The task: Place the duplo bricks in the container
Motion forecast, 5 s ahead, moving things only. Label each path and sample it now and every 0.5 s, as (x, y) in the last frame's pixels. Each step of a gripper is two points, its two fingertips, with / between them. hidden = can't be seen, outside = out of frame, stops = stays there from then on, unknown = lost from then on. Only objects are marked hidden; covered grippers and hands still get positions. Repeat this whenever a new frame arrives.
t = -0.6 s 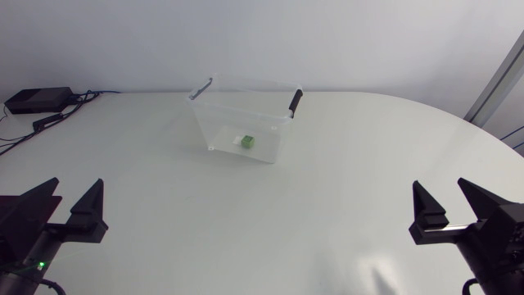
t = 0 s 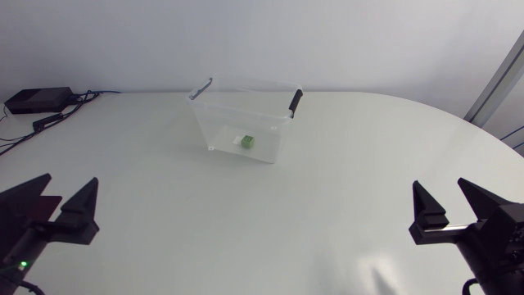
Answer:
robot's left gripper: (57, 180)/(106, 186) (16, 159)/(70, 166) (44, 207)/(88, 234) (130, 224)/(144, 280) (171, 238)/outside (190, 263)/outside (197, 289)/outside (202, 289)/outside outside (206, 247)/(209, 262) (204, 128)/(212, 136)

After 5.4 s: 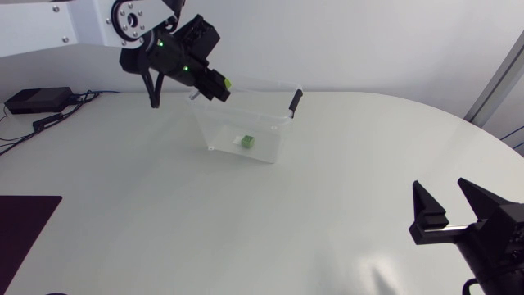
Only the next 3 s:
green duplo brick: (224, 84) (269, 134) (264, 141) stops
robot's left gripper: (216, 91)/(225, 98) (230, 86)/(253, 102) (184, 85)/(212, 104) (105, 80)/(150, 104) (26, 120)/(88, 140) (47, 157)/(103, 169) (65, 180)/(113, 184)

